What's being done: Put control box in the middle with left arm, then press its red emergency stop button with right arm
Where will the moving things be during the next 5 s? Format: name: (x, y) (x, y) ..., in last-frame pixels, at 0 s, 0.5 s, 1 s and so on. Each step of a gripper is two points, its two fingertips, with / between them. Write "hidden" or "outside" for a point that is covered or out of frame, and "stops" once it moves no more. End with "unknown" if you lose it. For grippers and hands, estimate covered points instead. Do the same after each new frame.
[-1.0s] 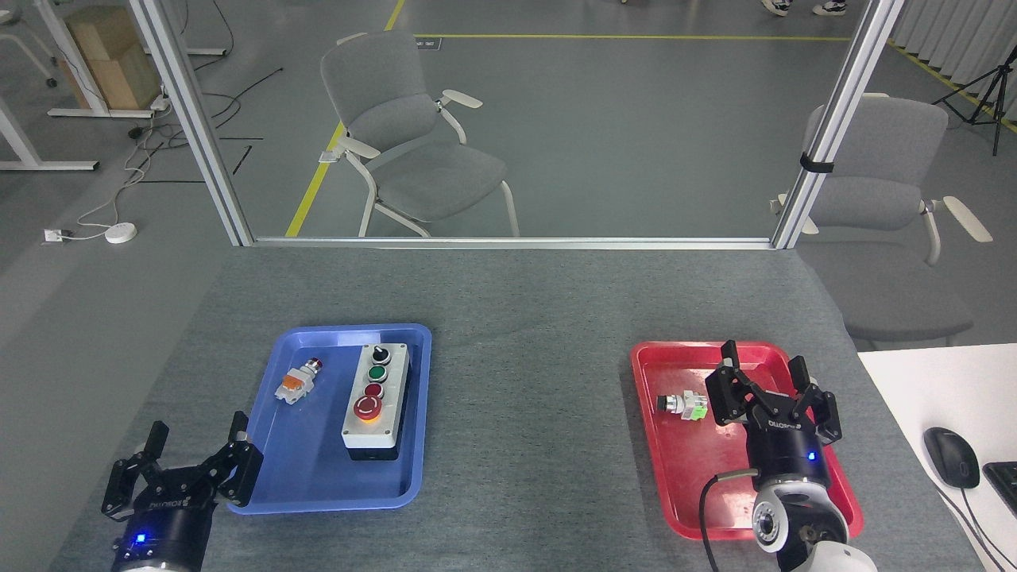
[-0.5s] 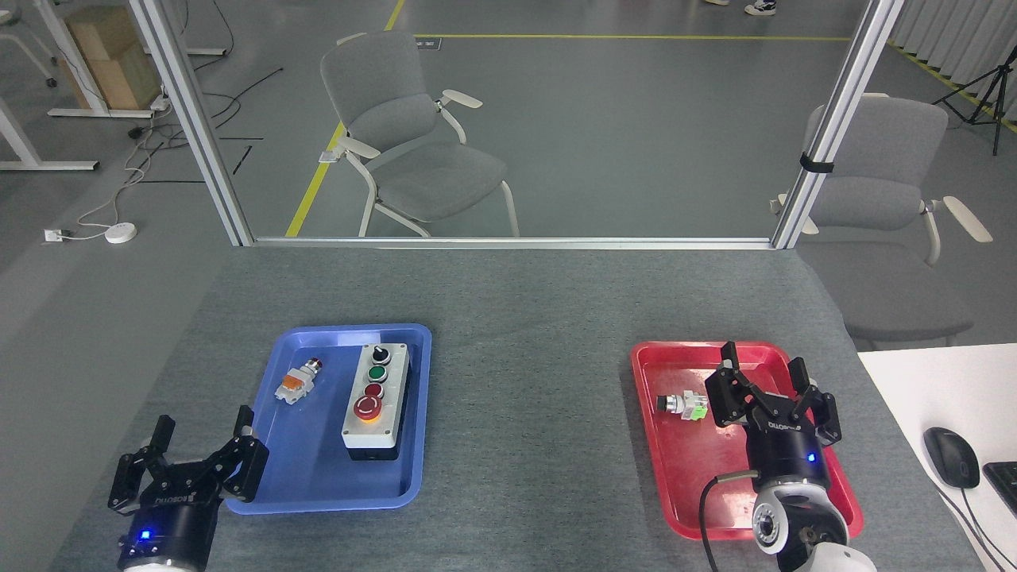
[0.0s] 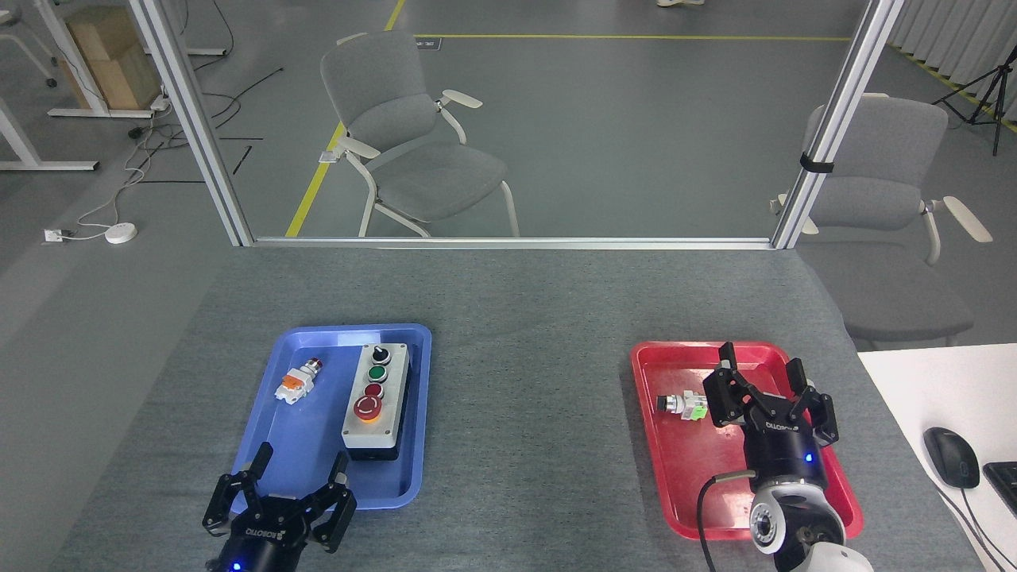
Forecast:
grey control box with buttons: (377, 399) (377, 399) (377, 399) (377, 399) (377, 397) (372, 383) (434, 374) (522, 398) (550, 421) (549, 423) (531, 424)
robot's left gripper: (270, 445)/(338, 451) (326, 445)/(388, 450) (342, 438)/(401, 441) (345, 432)/(402, 435) (350, 412)/(396, 412) (367, 398)/(367, 398) (413, 386)/(413, 386) (518, 420)/(518, 420) (517, 433)/(563, 454) (498, 432)/(551, 455) (387, 456)/(438, 482)

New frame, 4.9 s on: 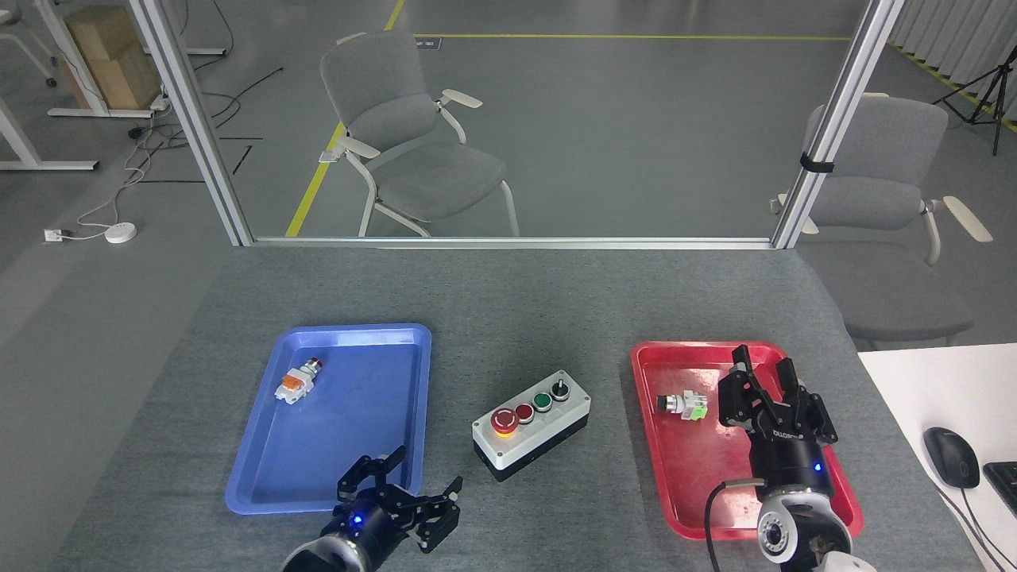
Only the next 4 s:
robot's left gripper: (401, 452)/(452, 478) (203, 385)/(266, 395) (111, 357)/(176, 344) (106, 369)/(170, 353) (126, 371)/(188, 354) (182, 397)/(239, 375) (233, 421)/(291, 400) stops
robot's right gripper: (780, 361)/(738, 350) (752, 346)/(748, 345) (615, 319)/(615, 319) (533, 377)/(533, 377) (506, 409)/(506, 409) (503, 420)/(503, 420) (518, 382)/(494, 385) (639, 327)/(586, 319) (739, 381)/(684, 367)

